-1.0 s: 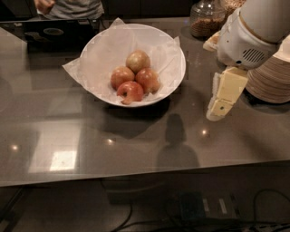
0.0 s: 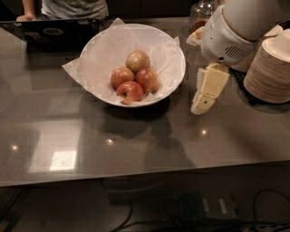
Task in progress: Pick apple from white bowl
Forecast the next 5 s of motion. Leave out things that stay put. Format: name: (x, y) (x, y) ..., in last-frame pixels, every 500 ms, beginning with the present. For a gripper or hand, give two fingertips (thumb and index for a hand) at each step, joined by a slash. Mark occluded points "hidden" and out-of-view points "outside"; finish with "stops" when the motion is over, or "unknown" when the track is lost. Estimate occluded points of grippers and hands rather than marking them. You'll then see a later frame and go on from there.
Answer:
robot gripper: (195, 112)/(188, 41) (187, 105)/(179, 37) (183, 105)/(176, 39) (173, 98)/(169, 40) (163, 92)/(162, 42) (156, 84)/(156, 46) (154, 73)/(154, 55) (153, 82)/(153, 51) (150, 87)/(150, 55) (147, 89)/(147, 59) (145, 92)/(146, 63)
human hand on the left: (35, 19)/(30, 22) (68, 11)/(68, 17) (63, 9)/(60, 14) outside outside outside outside outside outside outside outside

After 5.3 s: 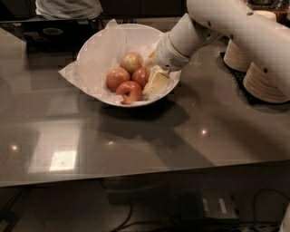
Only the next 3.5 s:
red apple: (143, 79) (143, 79) (143, 79) (142, 78) (142, 77) (143, 73) (148, 63) (150, 55)
yellowish apple: (131, 63) (131, 64) (130, 64) (130, 64) (130, 65) (132, 67) (135, 71) (137, 73)
red-yellow apple: (118, 79) (117, 79) (116, 80) (116, 80) (116, 80) (116, 81) (116, 84) (116, 87)
red apple: (129, 93) (129, 93) (128, 93) (128, 93) (128, 93) (130, 92) (137, 91) (142, 90)
robot gripper: (144, 93)/(145, 65) (144, 93)/(144, 66) (143, 93)/(144, 67) (143, 92)/(144, 66) (143, 90)/(144, 64) (144, 85)/(145, 60) (149, 75)/(150, 49) (151, 68)/(151, 41)

